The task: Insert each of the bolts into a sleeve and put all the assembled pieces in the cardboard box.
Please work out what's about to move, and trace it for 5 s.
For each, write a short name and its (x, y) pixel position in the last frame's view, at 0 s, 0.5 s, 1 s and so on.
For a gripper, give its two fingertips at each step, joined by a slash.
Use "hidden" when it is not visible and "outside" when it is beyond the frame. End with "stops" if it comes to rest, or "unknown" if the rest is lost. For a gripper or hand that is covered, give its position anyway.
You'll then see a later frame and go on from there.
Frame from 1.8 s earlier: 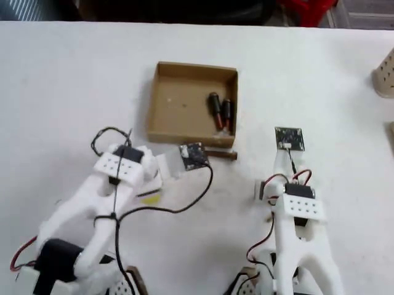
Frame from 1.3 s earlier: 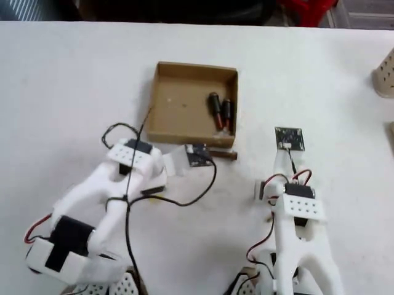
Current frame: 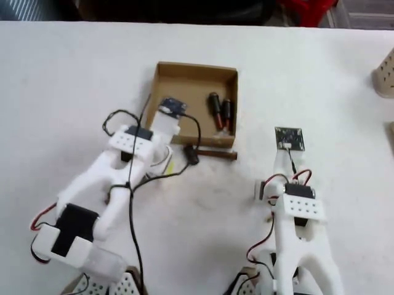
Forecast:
black sleeve: hidden hidden hidden hidden hidden hidden hidden hidden (173, 113) (171, 113) (179, 137)
left gripper: (148, 169)/(163, 177) (149, 170)/(162, 178) (149, 171)/(160, 179) (149, 172)/(157, 178) (150, 170)/(158, 176) (144, 164)/(153, 169) (112, 148)/(124, 149) (103, 128)/(116, 127) (102, 124)/(115, 122) (104, 126)/(116, 124) (104, 126)/(117, 125)
right gripper: (273, 194)/(284, 194) (273, 194)/(284, 194) (273, 194)/(284, 194) (273, 194)/(284, 194) (273, 194)/(284, 194) (271, 194)/(283, 194) (249, 188)/(261, 186) (199, 156)/(210, 152) (171, 123)/(184, 118) (164, 114)/(177, 110) (172, 139)/(185, 134)

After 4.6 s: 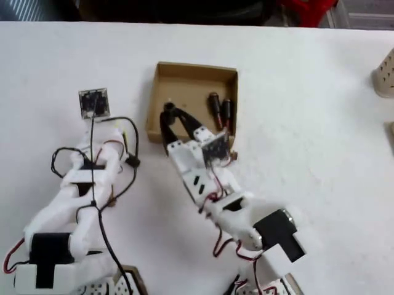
copper bolt: hidden hidden hidden hidden (159, 101) (165, 109) (173, 118) (180, 125) (183, 138) (183, 142) (187, 148)
black sleeve: (170, 112) (182, 143) (183, 152) (183, 152) (183, 152) hidden hidden hidden hidden hidden (188, 154)
left gripper: (104, 126)/(117, 125) (104, 126)/(117, 125) (104, 126)/(117, 125) (127, 114)/(140, 113) (149, 101)/(163, 102) (160, 107)/(174, 108) (168, 116)/(182, 117) (174, 124)/(188, 125) (178, 138)/(191, 138) (179, 141)/(191, 143) (175, 145)/(200, 150)
right gripper: (163, 114)/(176, 109) (175, 146)/(188, 141) (177, 155)/(190, 150) (177, 155)/(190, 150) (177, 155)/(190, 150) (177, 155)/(190, 150) (177, 155)/(190, 150) (177, 155)/(190, 151) (179, 155)/(192, 151) stops

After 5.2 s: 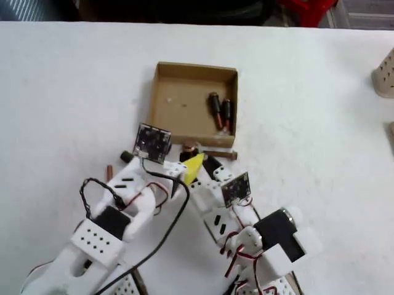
copper bolt: (189, 150) (189, 151) (191, 150) (196, 147) (208, 137) (225, 119) (228, 103) (214, 96) (208, 113) (204, 115) hidden
black sleeve: (188, 154) (189, 155) (191, 154) (196, 150) (208, 138) (225, 119) (228, 102) (214, 92) hidden hidden hidden
left gripper: (174, 146)/(204, 154) (145, 128)/(161, 131) (99, 126)/(106, 127) (56, 149)/(62, 148) (56, 164)/(64, 163) (60, 169)/(68, 168) (62, 172)/(70, 170) stops
right gripper: (182, 155)/(196, 151) (183, 155)/(196, 150) (184, 153)/(198, 149) (189, 150)/(203, 146) (200, 140)/(214, 137) (217, 120)/(232, 120) (220, 104)/(235, 103) (207, 97)/(221, 94) (201, 111)/(214, 108) (197, 112)/(209, 109) (177, 118)/(190, 113)

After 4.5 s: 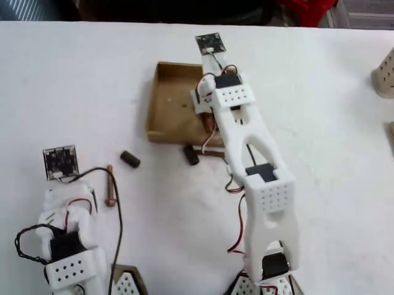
copper bolt: (204, 115) hidden hidden hidden (190, 117) (190, 117) (190, 117) (190, 117) (190, 117) hidden (190, 117)
black sleeve: (130, 159) (130, 159) (130, 159) (130, 159) (130, 159) hidden hidden hidden hidden hidden (230, 157)
left gripper: (62, 172)/(71, 171) (62, 172)/(71, 171) (62, 172)/(71, 171) (61, 173)/(70, 172) (59, 175)/(68, 174) (59, 175)/(68, 174) (59, 175)/(68, 174) (59, 175)/(68, 174) (59, 175)/(68, 174) (56, 176)/(64, 175) (48, 178)/(57, 176)
right gripper: (197, 112)/(209, 109) (177, 118)/(190, 113) (158, 124)/(170, 116) (136, 140)/(149, 130) (125, 159)/(139, 148) (125, 165)/(139, 154) (124, 165)/(137, 154) (126, 163)/(135, 155) (133, 162)/(142, 154) (166, 152)/(176, 146) (213, 154)/(225, 150)

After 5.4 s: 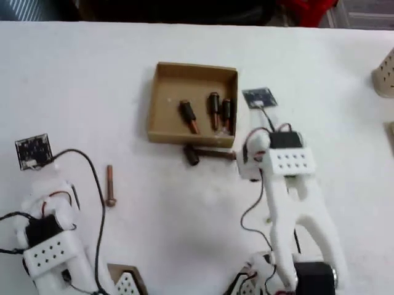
copper bolt: (110, 186) (110, 186) (113, 184) (117, 181) hidden hidden hidden hidden hidden hidden hidden
left gripper: (49, 189)/(57, 187) (74, 196)/(83, 196) (96, 196)/(105, 197) (116, 191)/(124, 194) (129, 182)/(136, 188) (131, 172)/(137, 184) (134, 167)/(138, 182) (138, 167)/(140, 181) (141, 166)/(141, 180) (143, 168)/(144, 179) (138, 161)/(146, 168)
right gripper: (248, 171)/(260, 170) (278, 197)/(290, 199) (289, 208)/(302, 210) (289, 208)/(302, 210) (289, 208)/(302, 210) (289, 209)/(302, 211) (289, 209)/(301, 211) stops

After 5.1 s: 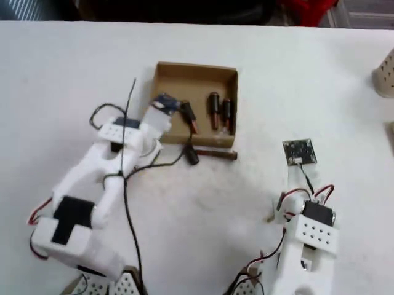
black sleeve: hidden hidden hidden (189, 128) (176, 109) (179, 119) (193, 137) (202, 141) stops
copper bolt: hidden hidden hidden hidden hidden hidden hidden hidden hidden (129, 93) (161, 94)
left gripper: (137, 159)/(147, 165) (130, 157)/(140, 162) (122, 155)/(133, 159) (116, 154)/(127, 156) (116, 154)/(127, 156) (114, 152)/(125, 154) (114, 151)/(125, 153) (114, 146)/(126, 147) (113, 108)/(125, 109) (123, 93)/(137, 91) (155, 95)/(170, 95)
right gripper: (286, 210)/(298, 210) (250, 182)/(263, 181) (214, 155)/(228, 151) (182, 128)/(196, 122) (170, 110)/(182, 104) (173, 119)/(186, 114) (186, 138)/(199, 133) (195, 143)/(209, 140) stops

